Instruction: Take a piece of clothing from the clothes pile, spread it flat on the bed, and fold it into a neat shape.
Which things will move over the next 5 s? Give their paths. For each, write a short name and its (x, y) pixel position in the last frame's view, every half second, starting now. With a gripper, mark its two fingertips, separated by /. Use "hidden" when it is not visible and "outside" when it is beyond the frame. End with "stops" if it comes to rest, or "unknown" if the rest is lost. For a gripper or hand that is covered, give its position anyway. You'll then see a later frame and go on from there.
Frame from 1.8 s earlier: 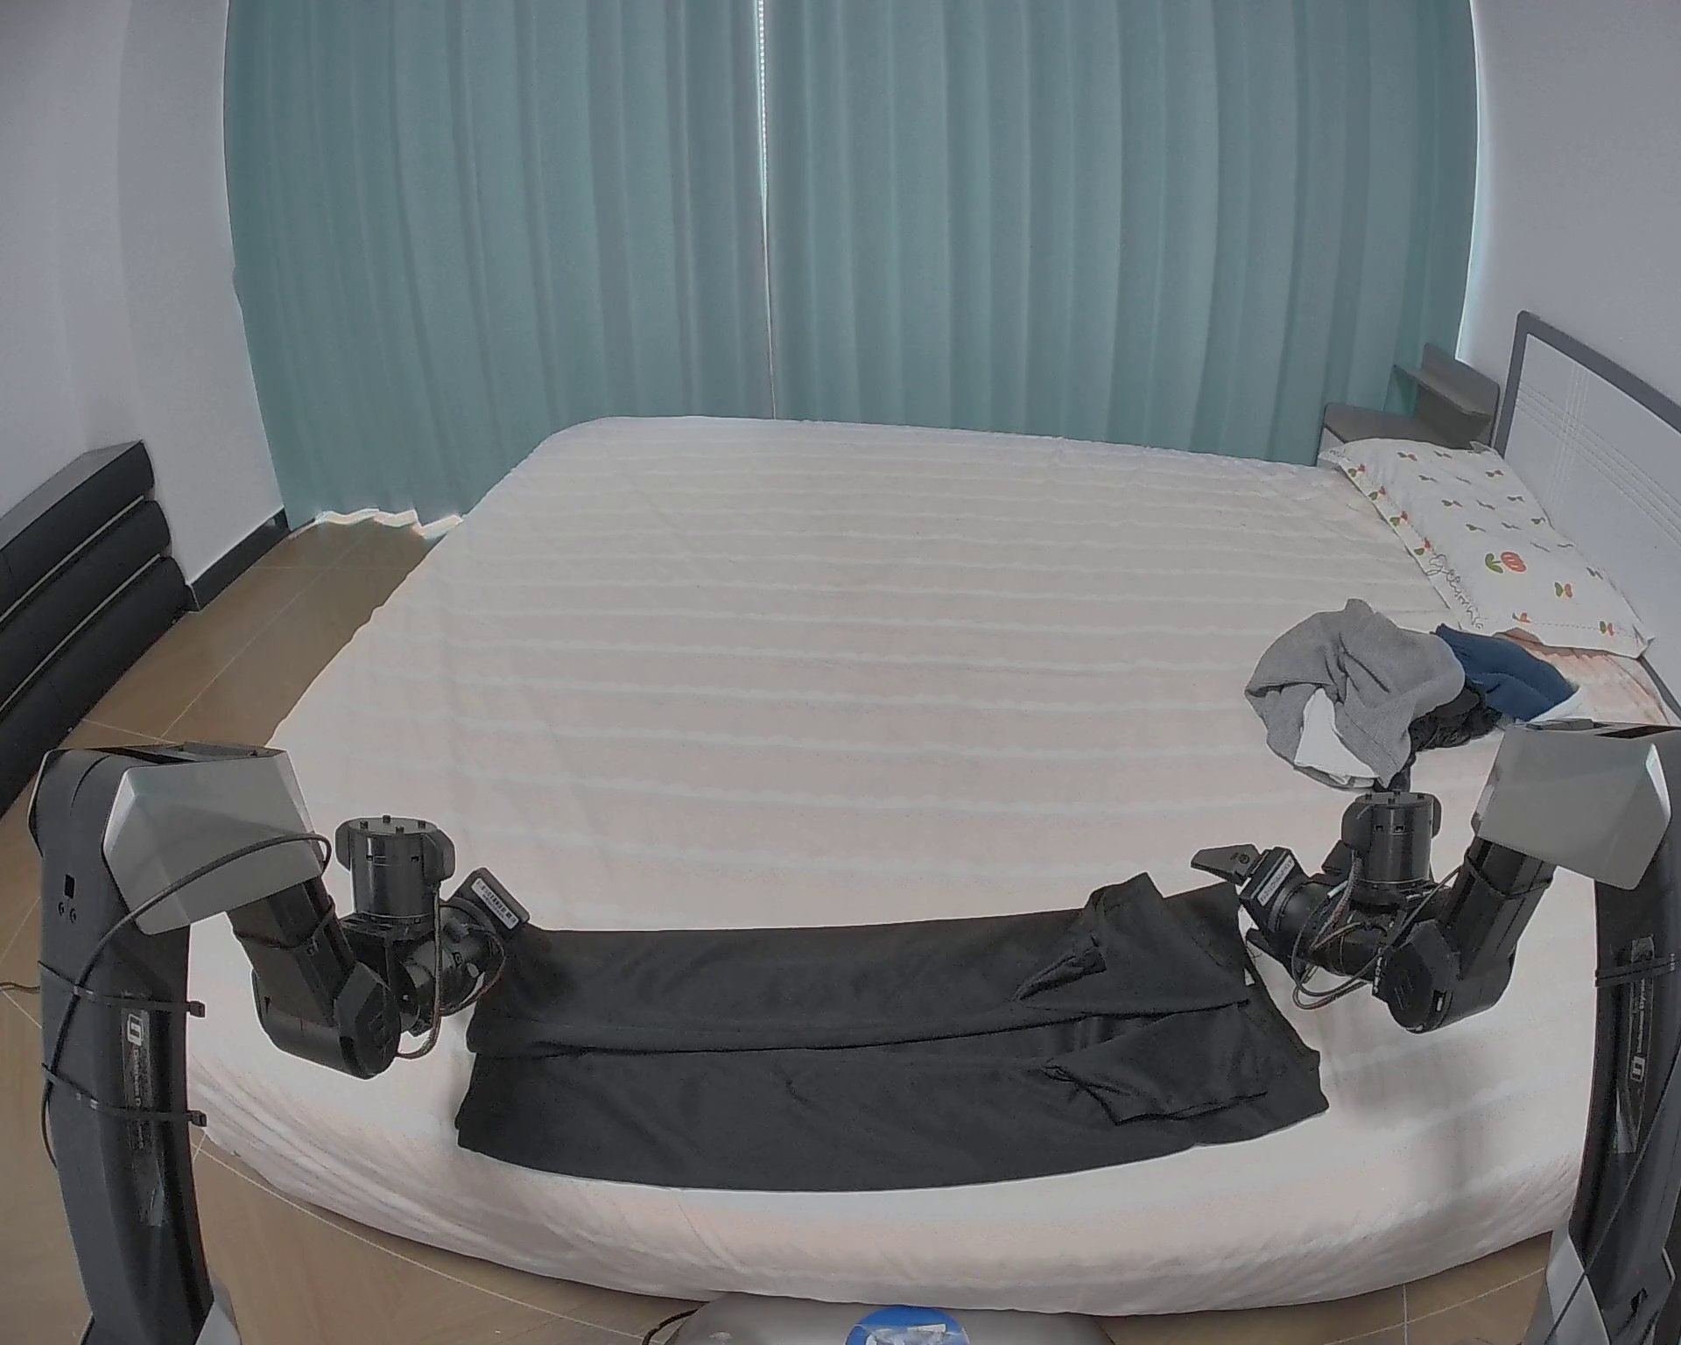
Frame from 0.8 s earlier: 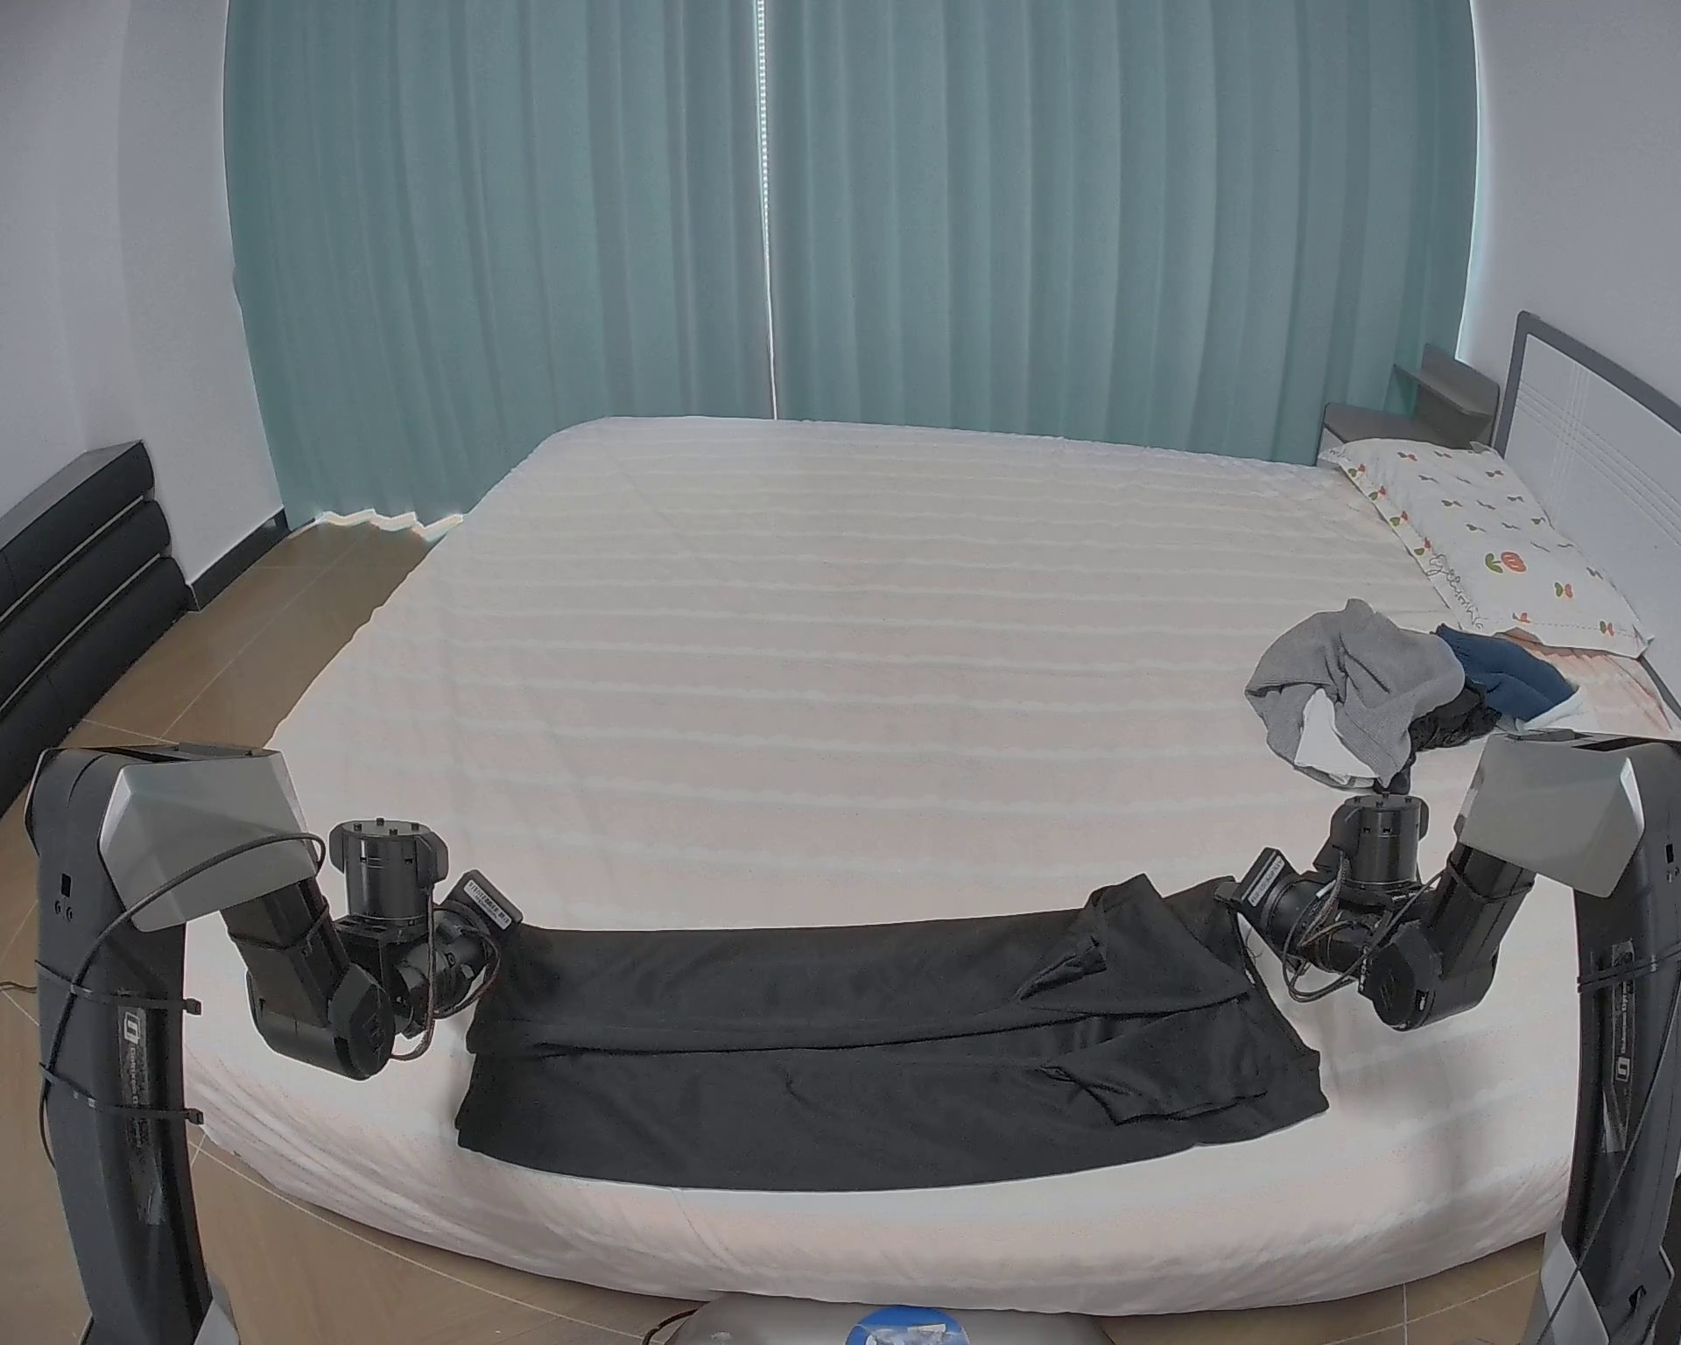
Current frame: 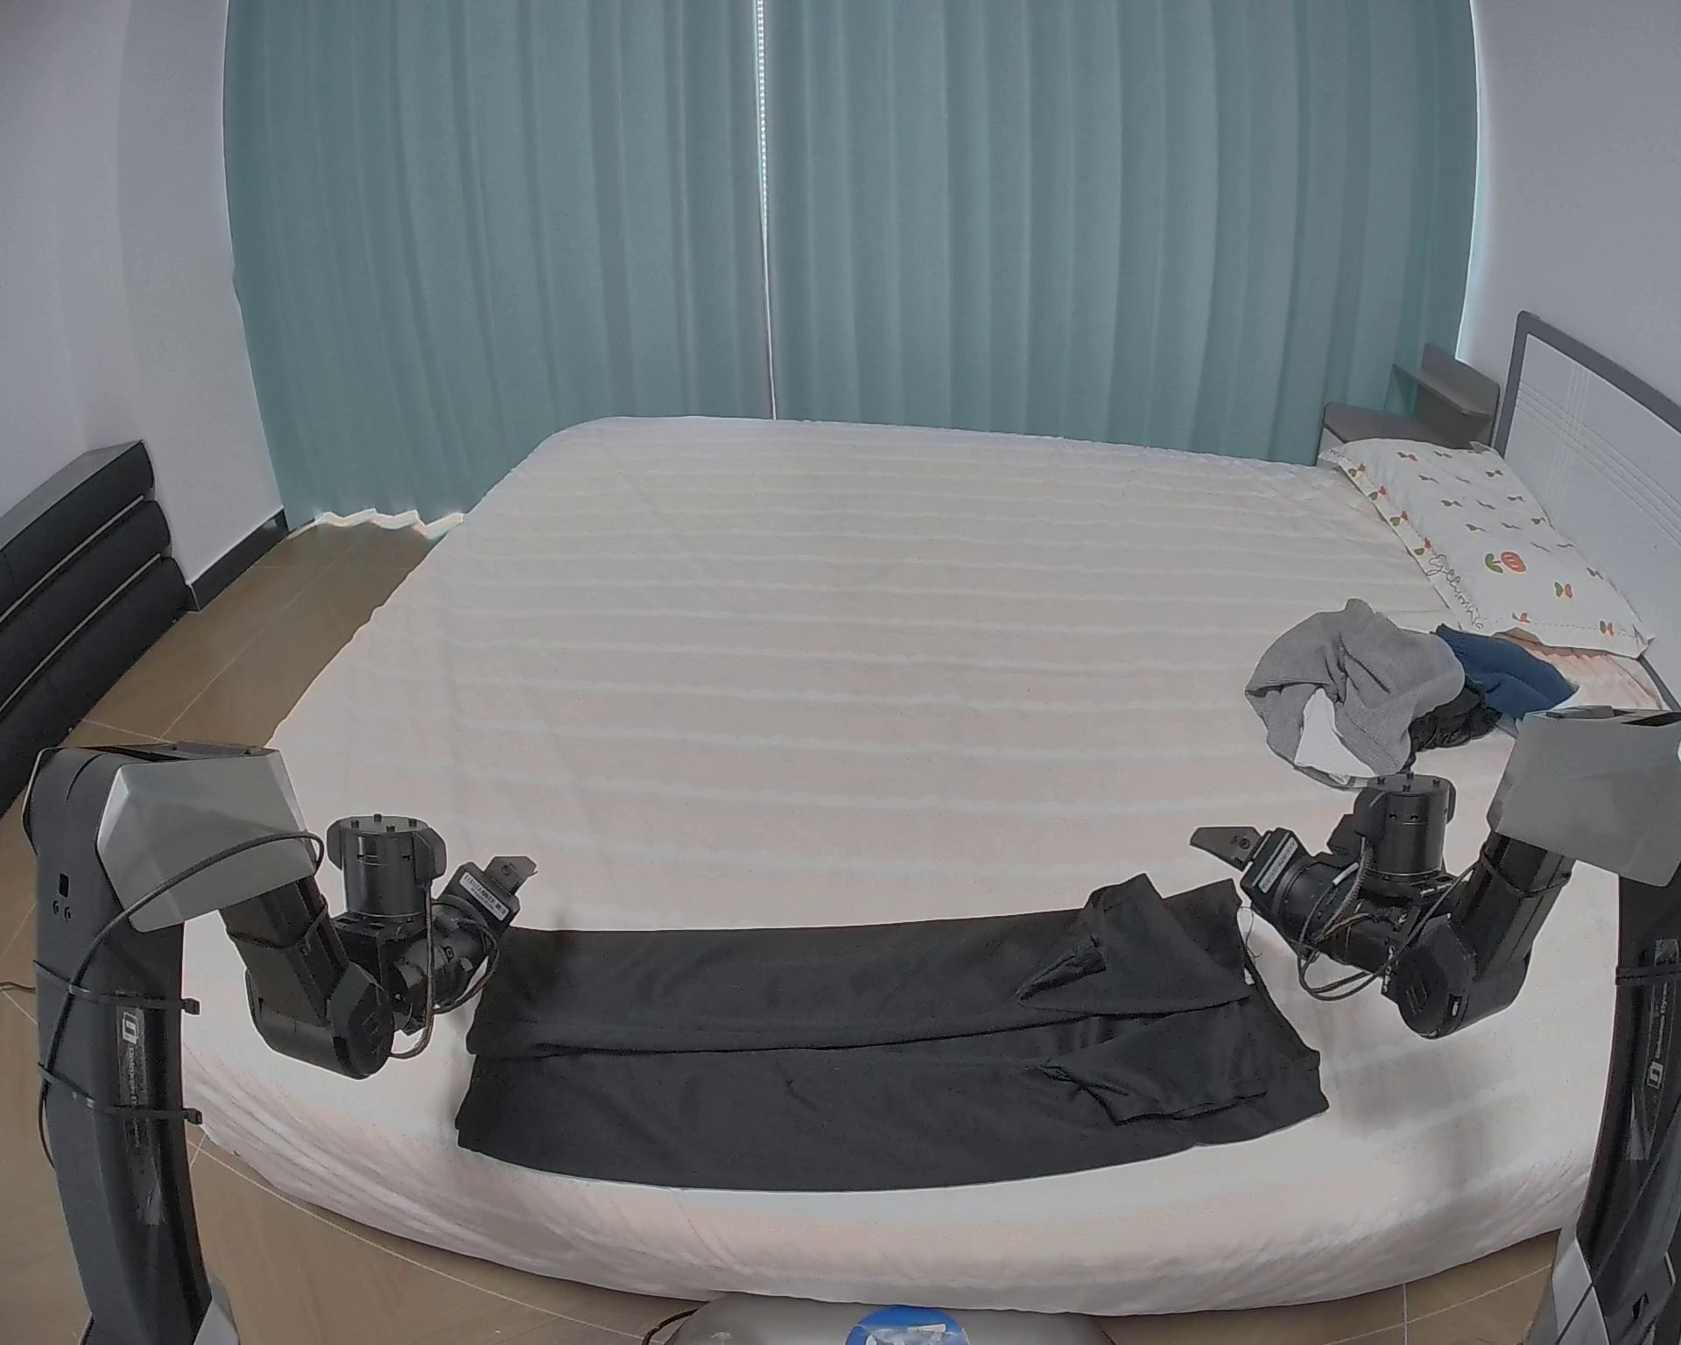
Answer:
robot's right gripper: (1200, 827)/(1256, 893) (1078, 902)/(1158, 956) (1021, 906)/(1109, 955) (1056, 922)/(1078, 932) (1043, 904)/(1048, 907) (1027, 871)/(1101, 906) (1015, 927)/(1114, 959) (968, 881)/(1064, 915) (962, 866)/(1054, 906) (1070, 840)/(1154, 897) (1126, 860)/(1199, 909)

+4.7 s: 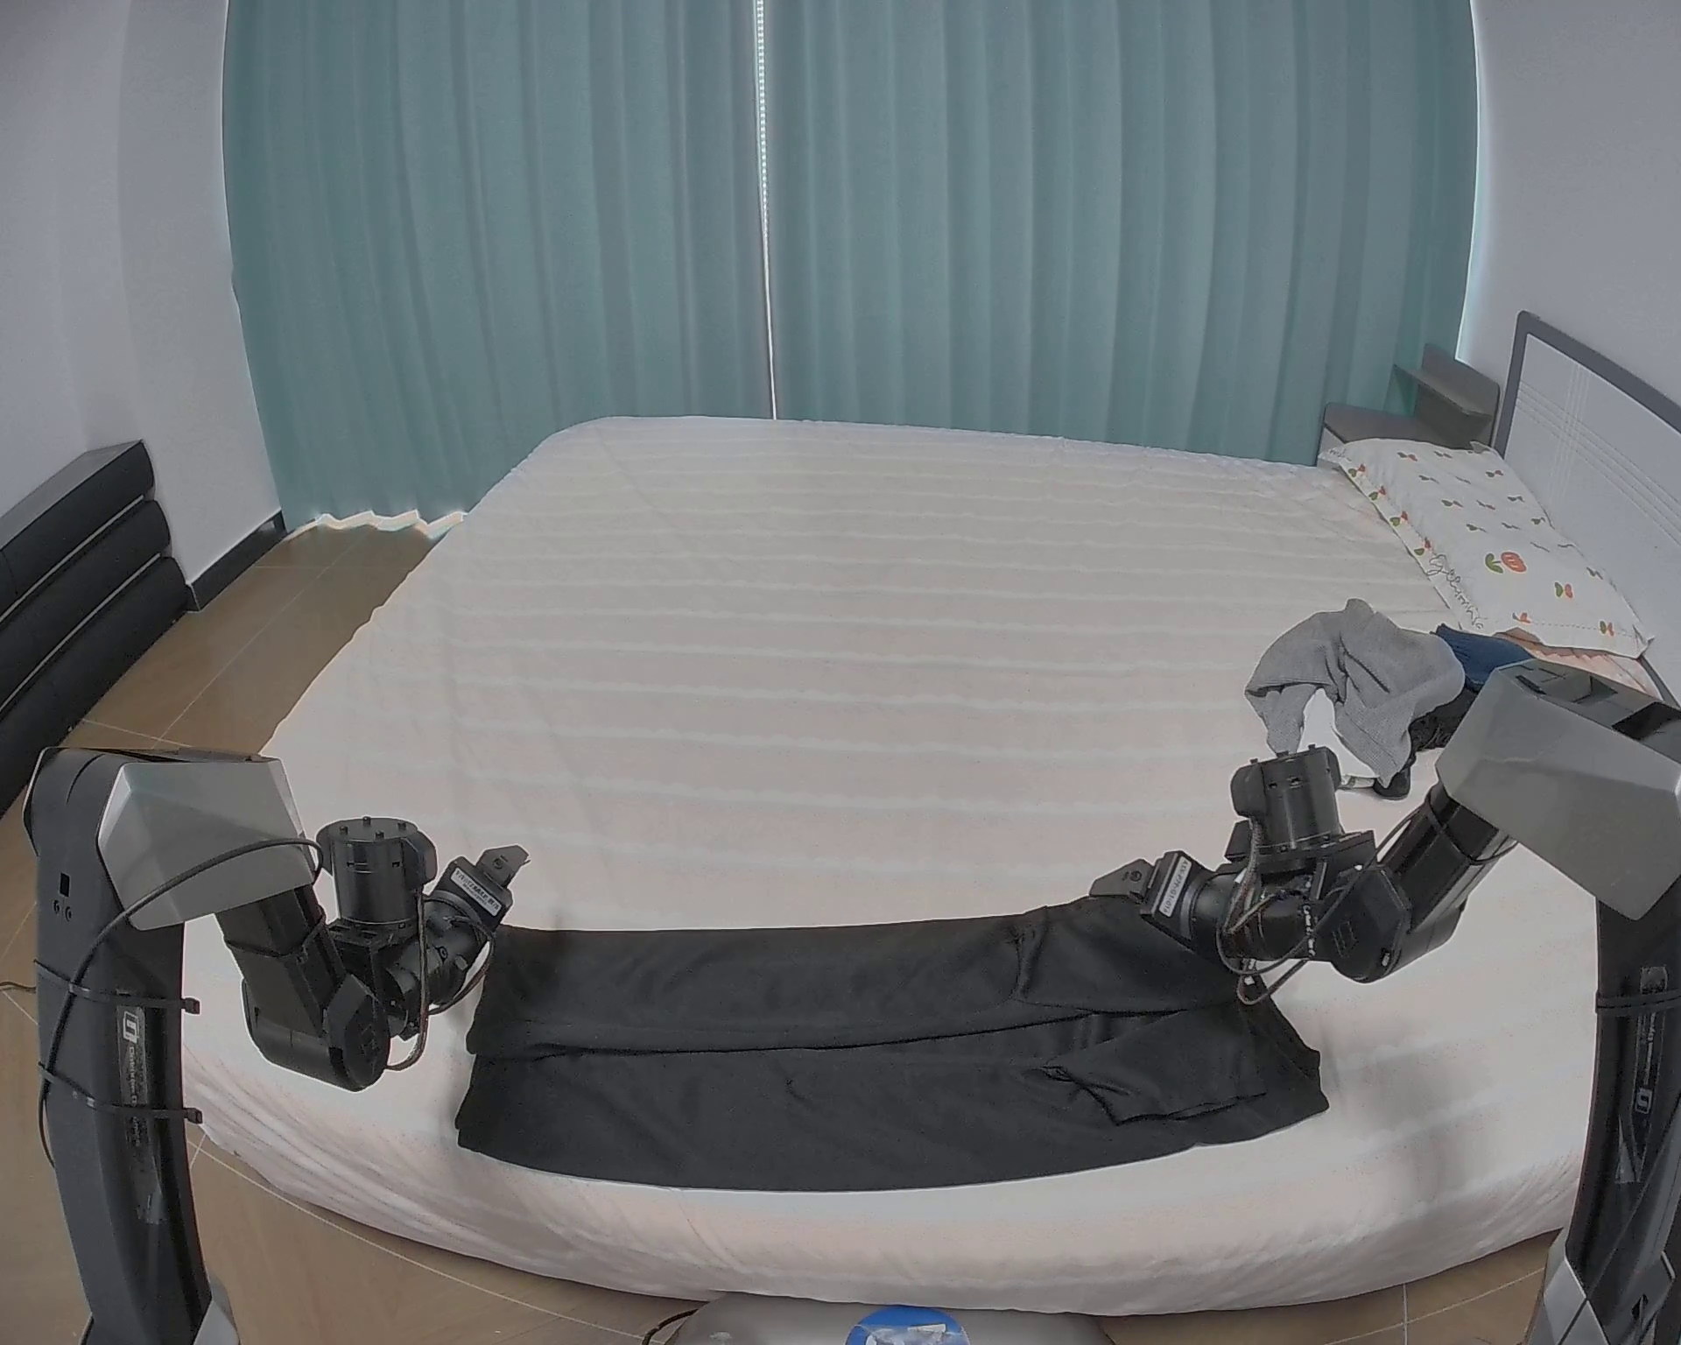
black garment: (888, 1043) (888, 1043) (888, 1043) (888, 1043) (888, 1043) (888, 1033) (886, 1011) (883, 988) stops
robot's left gripper: (466, 939)/(521, 858) (467, 941)/(522, 860) (468, 942)/(523, 861) (466, 943)/(524, 864) (465, 947)/(523, 868) (441, 976)/(501, 895) (429, 1081)/(488, 1000) (434, 1103)/(499, 1029) (451, 1078)/(524, 1015) (463, 1069)/(528, 1021) (463, 1078)/(467, 1074)
robot's right gripper: (1103, 876)/(1185, 930) (1136, 882)/(1209, 927) (1139, 909)/(1212, 947) (1199, 939)/(1203, 941) (1189, 933)/(1232, 954) (1197, 875)/(1264, 932) (1237, 881)/(1278, 962) (1212, 966)/(1255, 1044) stops

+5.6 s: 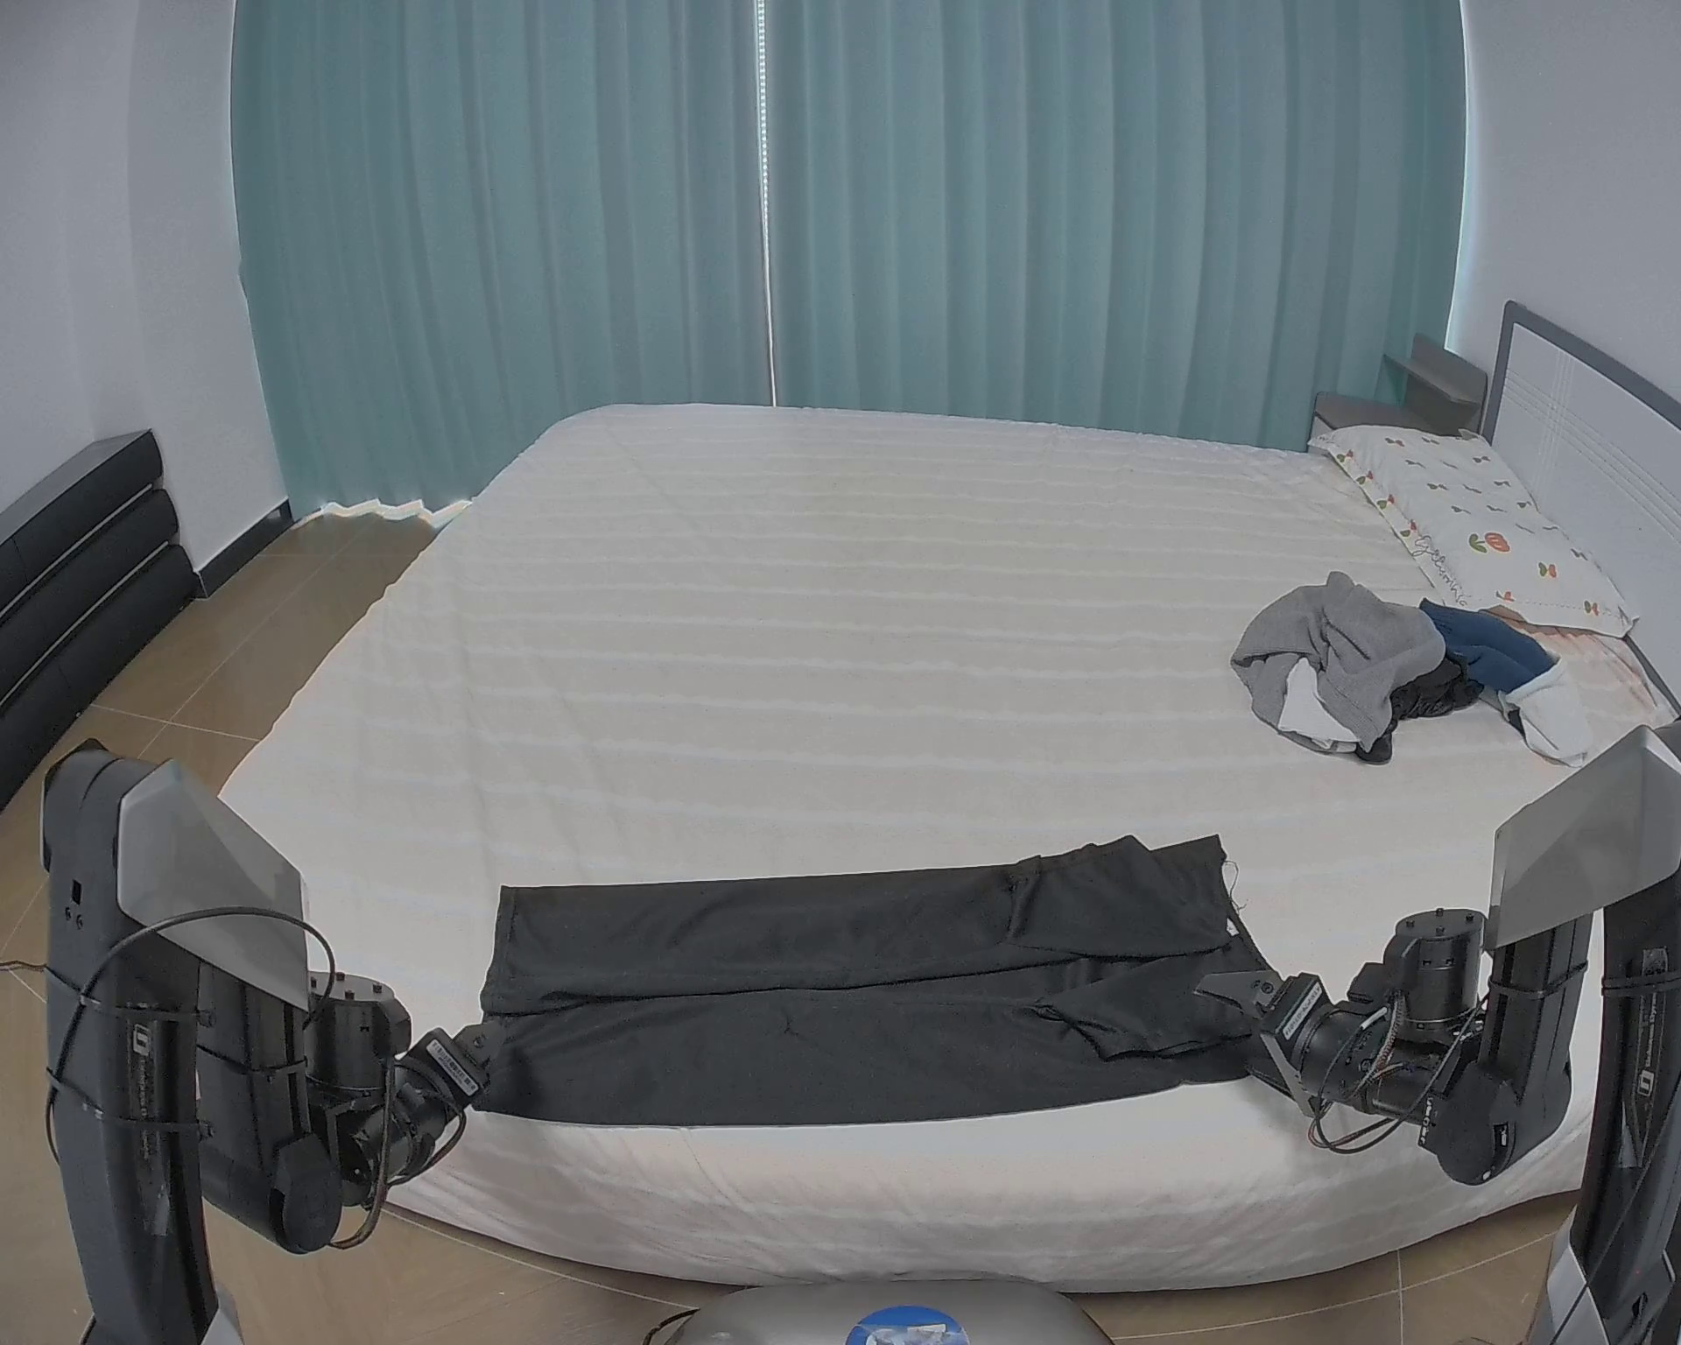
robot's left gripper: (423, 1102)/(497, 1035) (446, 999)/(514, 926) (480, 1011)/(539, 957) (481, 975)/(485, 971) (464, 951)/(468, 947) (467, 977)/(472, 973) (430, 1019)/(502, 953) (432, 971)/(499, 901) (464, 958)/(549, 911) (477, 978)/(564, 937) (490, 1005)/(582, 975)
robot's right gripper: (1207, 974)/(1252, 1051) (1207, 976)/(1252, 1052) (1207, 976)/(1252, 1052) (1207, 977)/(1252, 1053) (1206, 978)/(1251, 1054) (1206, 978)/(1251, 1054) (1244, 931)/(1283, 1012) (1235, 955)/(1277, 1033) stops

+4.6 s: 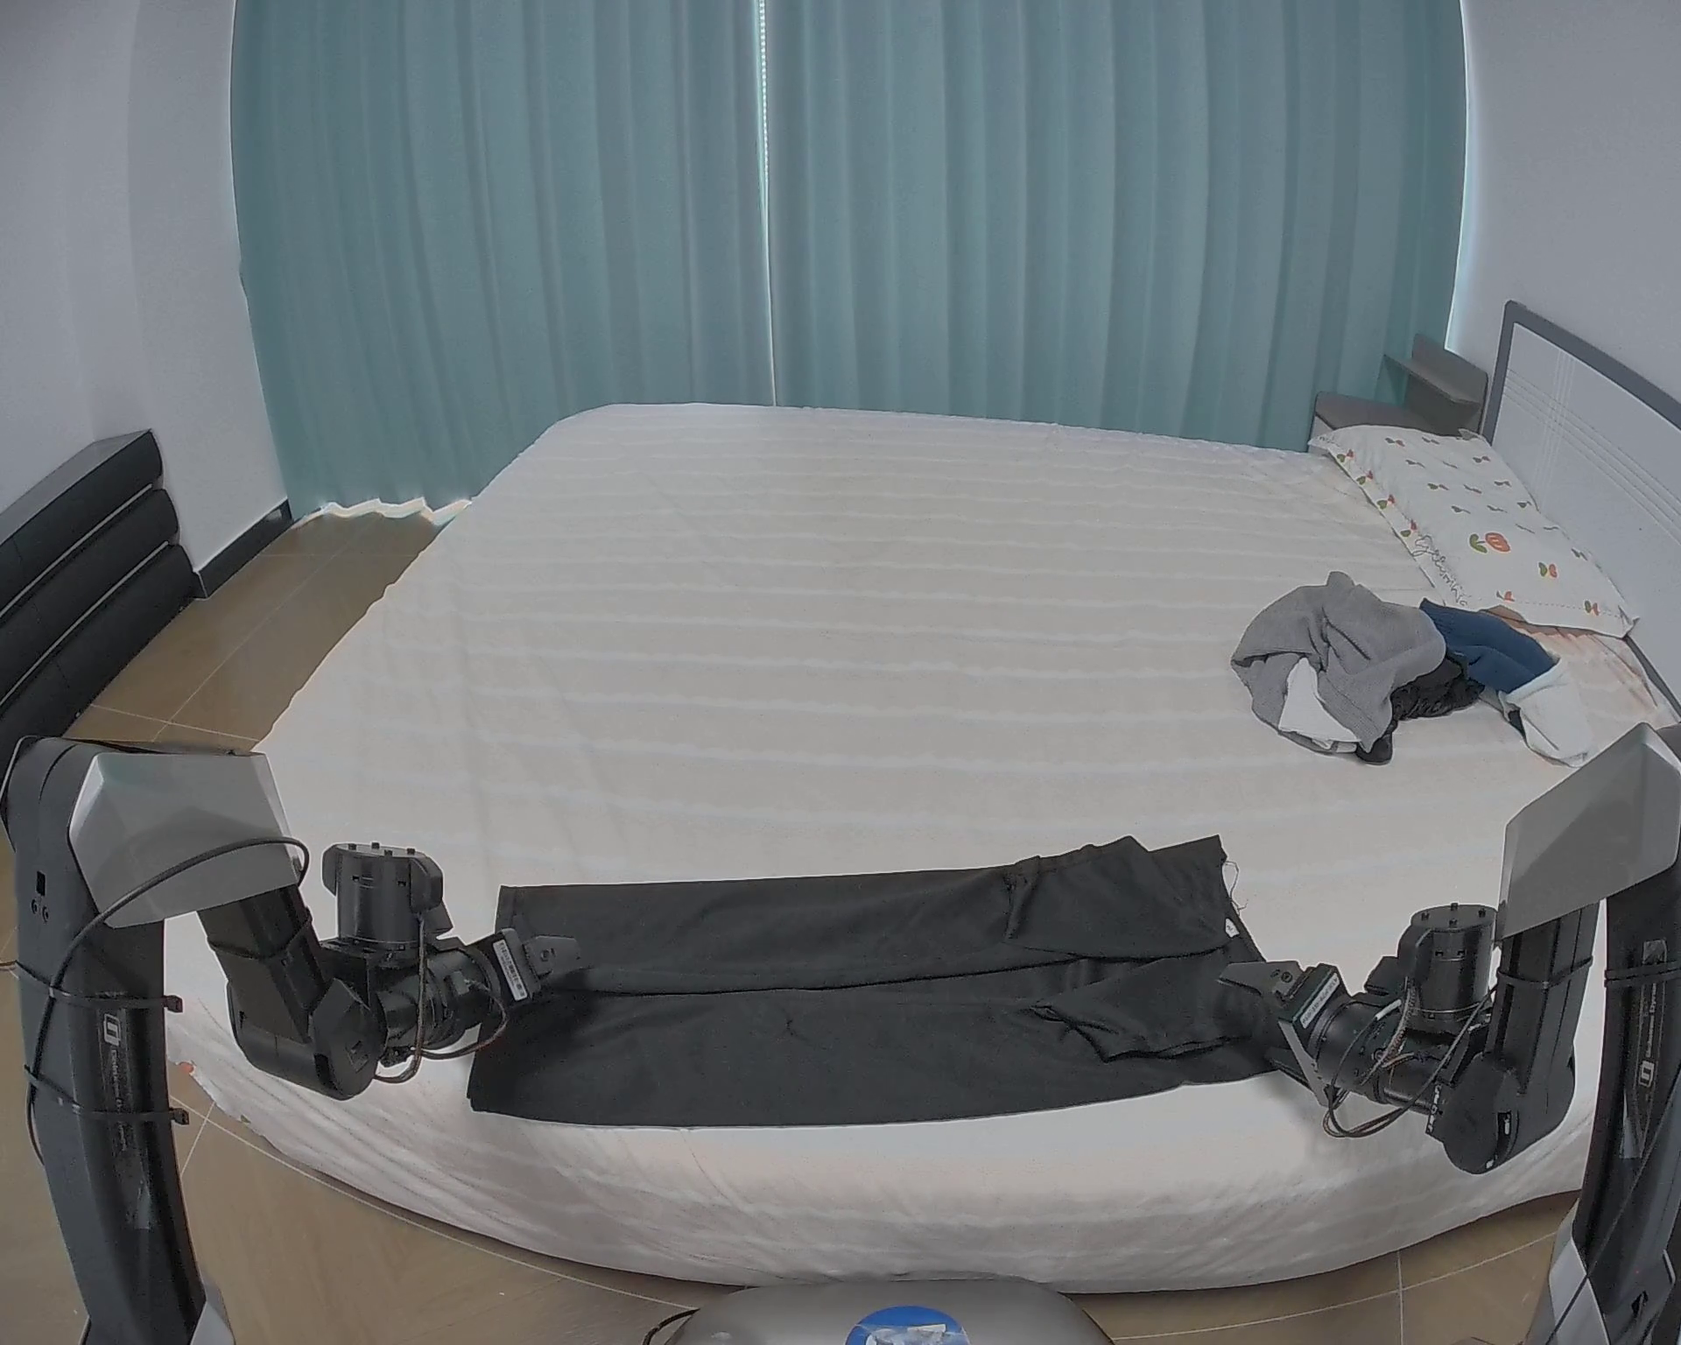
black garment: (877, 990) (876, 989) (876, 989) (875, 988) (875, 956) (872, 951) (835, 954) (774, 956) (714, 958) (693, 975) (693, 975)
robot's left gripper: (480, 985)/(570, 949) (490, 1003)/(582, 974) (521, 975)/(529, 973) (520, 972)/(527, 969) (533, 932)/(539, 929) (550, 913)/(557, 909) (588, 898)/(596, 894) (683, 857)/(692, 854) (775, 848)/(785, 845) (744, 893)/(855, 837) (662, 969)/(766, 904)

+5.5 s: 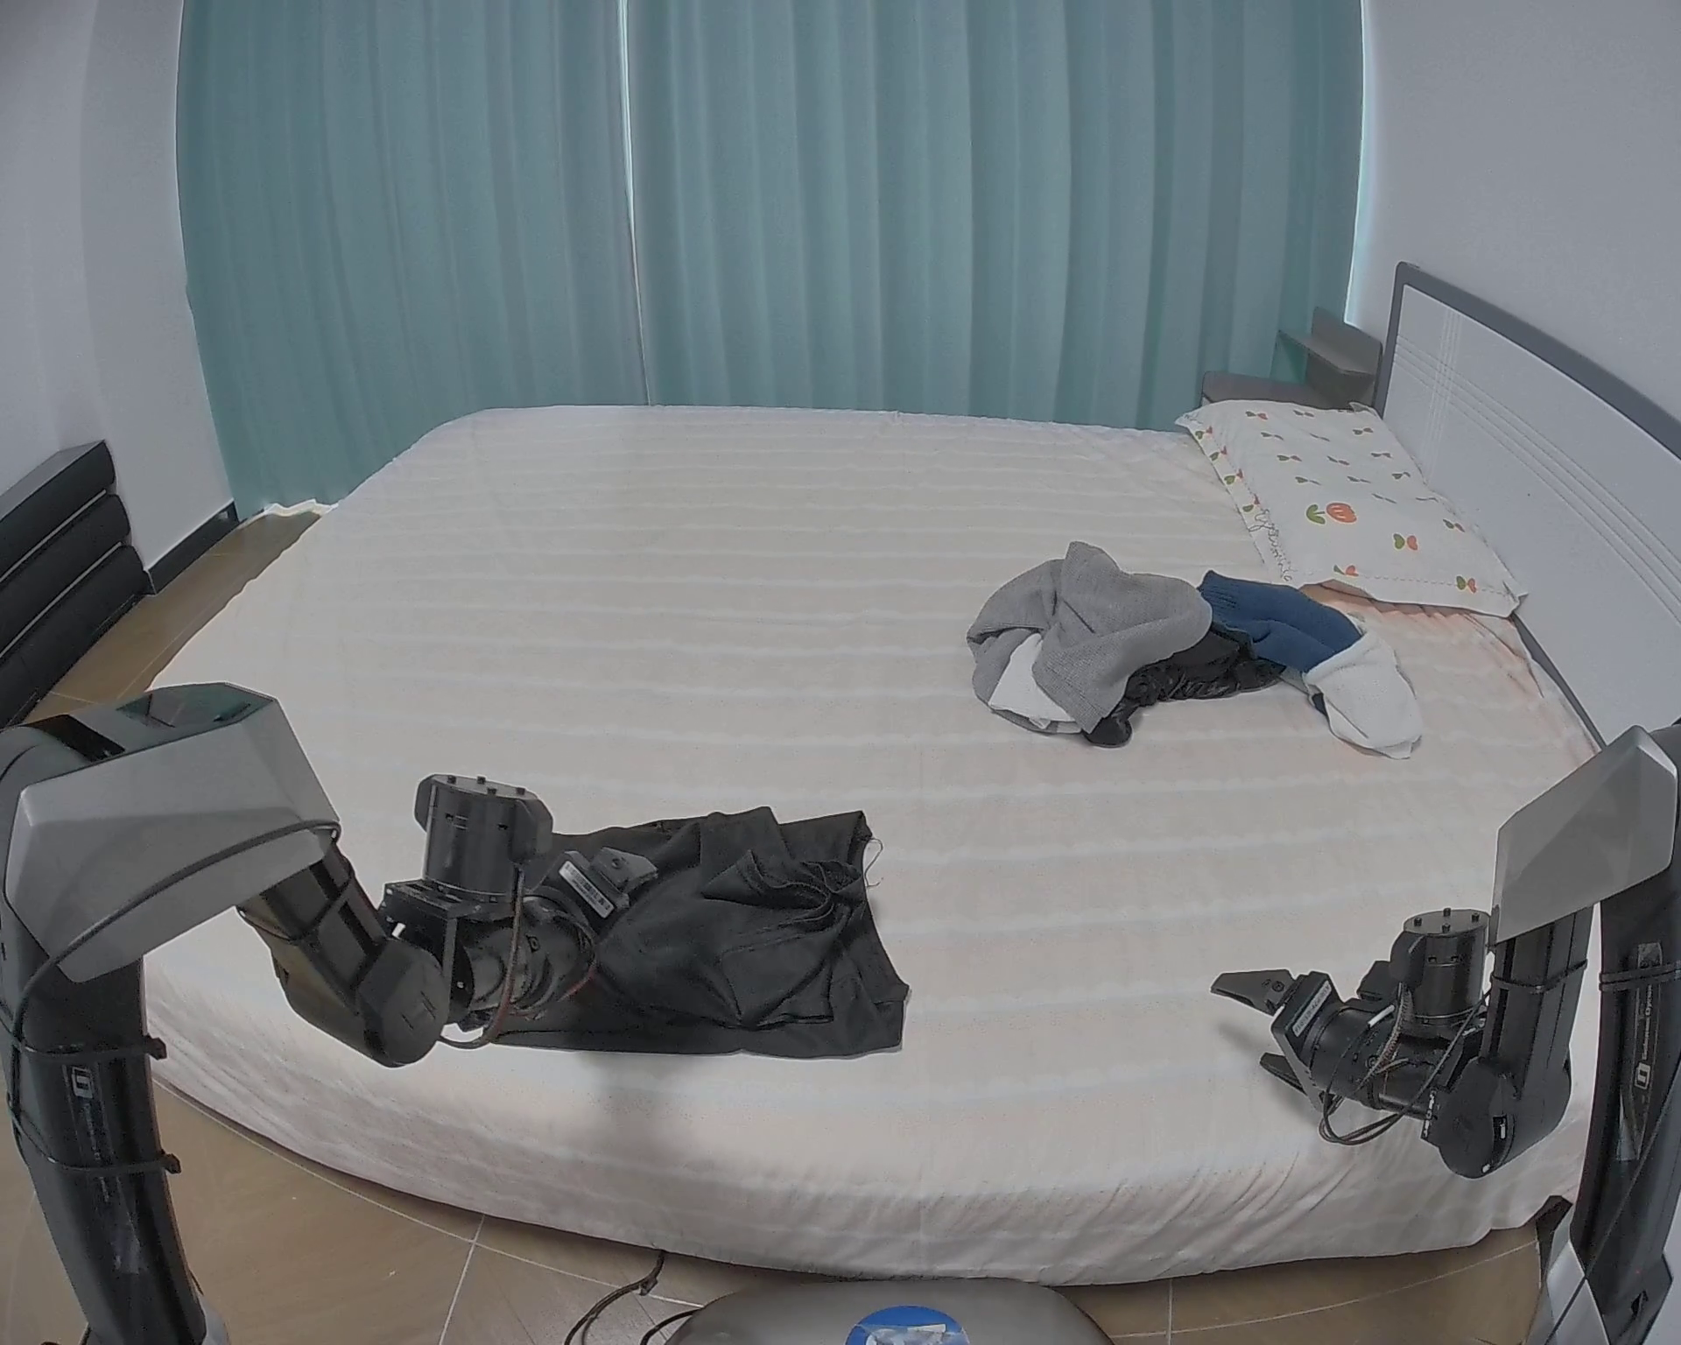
black garment: (699, 940) (779, 940) (860, 939) (940, 938) (983, 945) (985, 948) stops
robot's left gripper: (576, 964)/(647, 875) (521, 954)/(573, 853) (516, 967)/(567, 868) stops
robot's right gripper: (1222, 973)/(1267, 1047) (1220, 978)/(1267, 1050) (1205, 974)/(1259, 1042) (1128, 965)/(1211, 1011) (1073, 917)/(1174, 951) (1067, 936)/(1177, 952) (1045, 935)/(1160, 936) (1060, 946)/(1174, 942) (1166, 976)/(1275, 972) (1202, 941)/(1304, 952) (1072, 863)/(1173, 895)

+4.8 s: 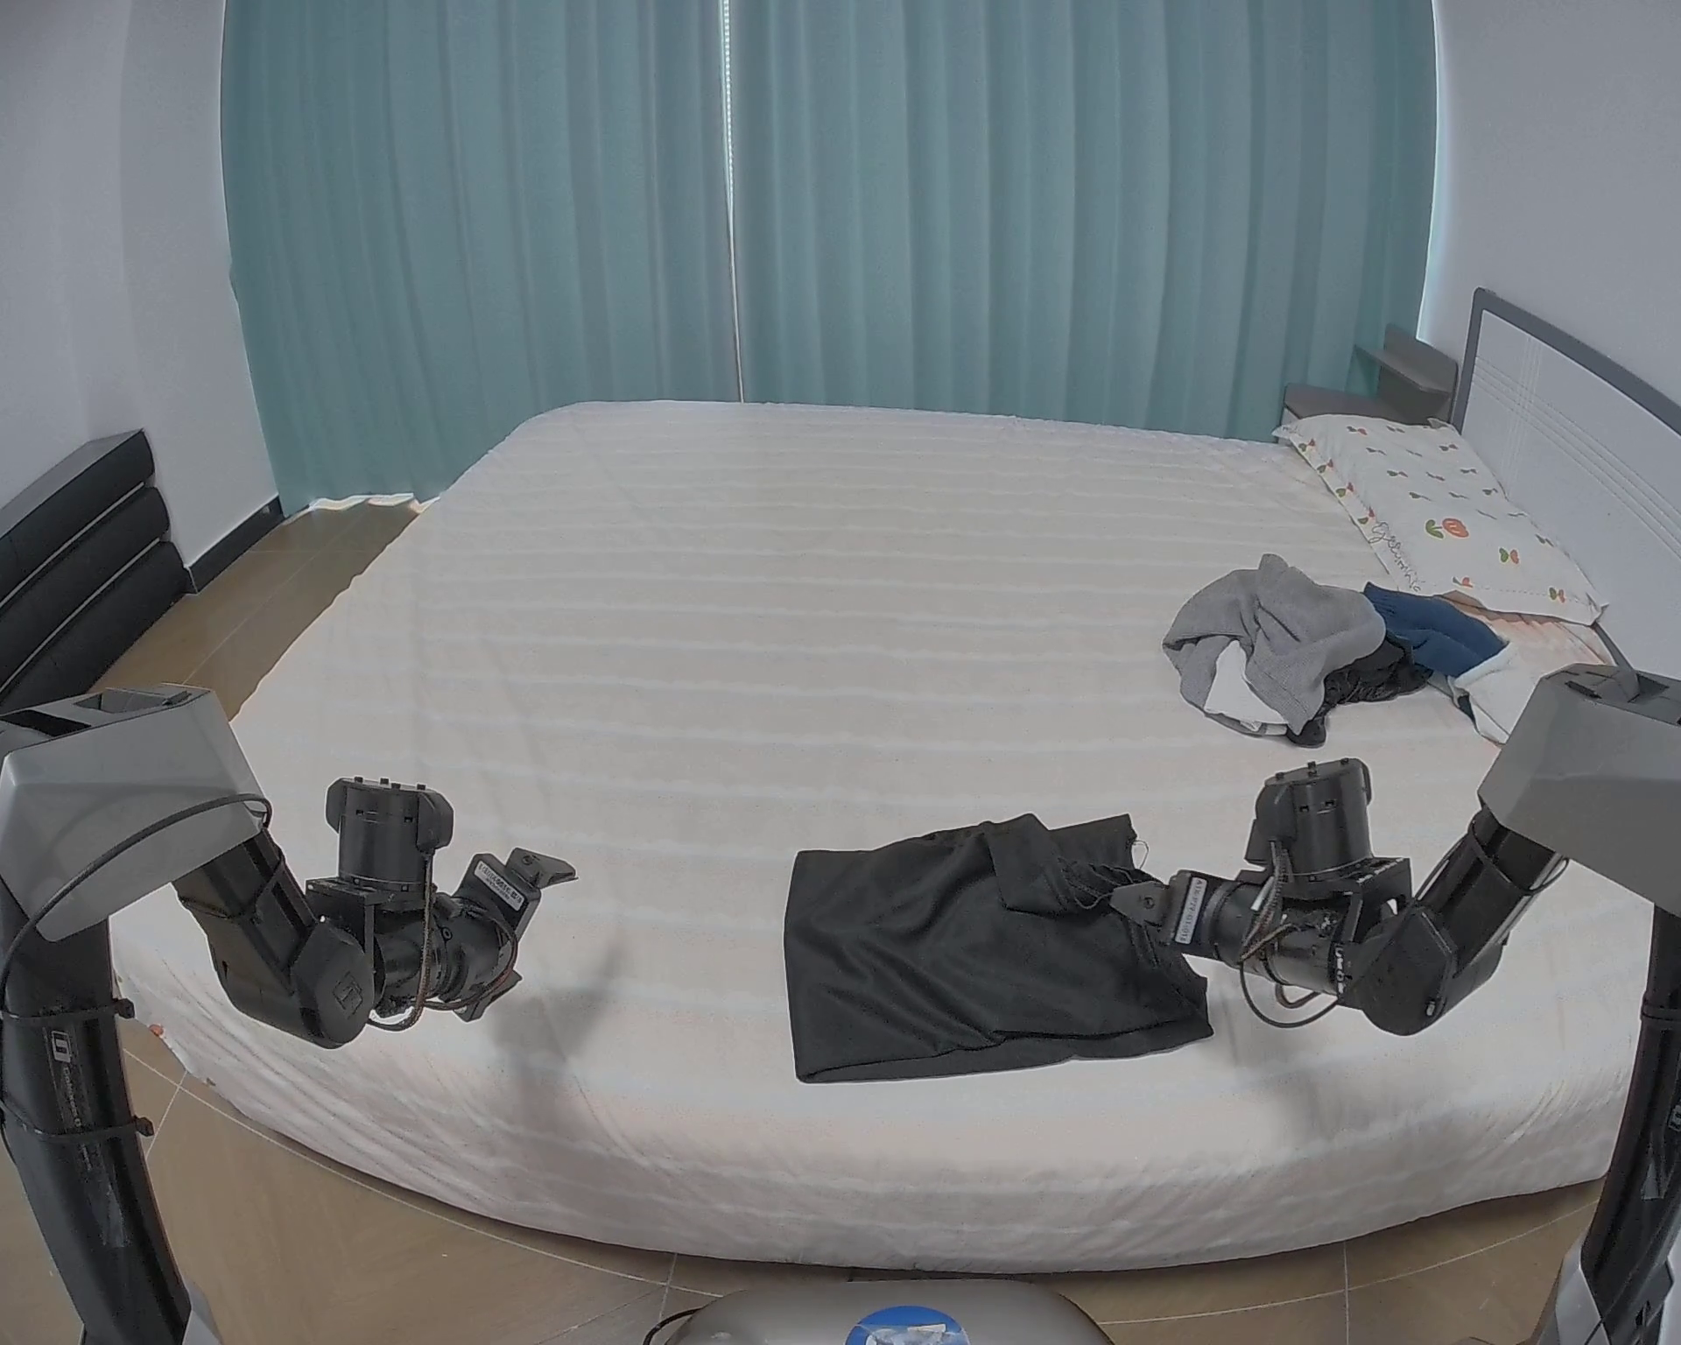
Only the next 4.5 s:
robot's right gripper: (1125, 885)/(1227, 911) (1038, 854)/(1136, 893) (1026, 883)/(1117, 942) (1022, 870)/(1108, 935) (1066, 895)/(1081, 907) (1101, 845)/(1105, 849) (1125, 840)/(1128, 844) (1123, 838)/(1153, 875) (1099, 778)/(1161, 850) (1132, 822)/(1145, 836)

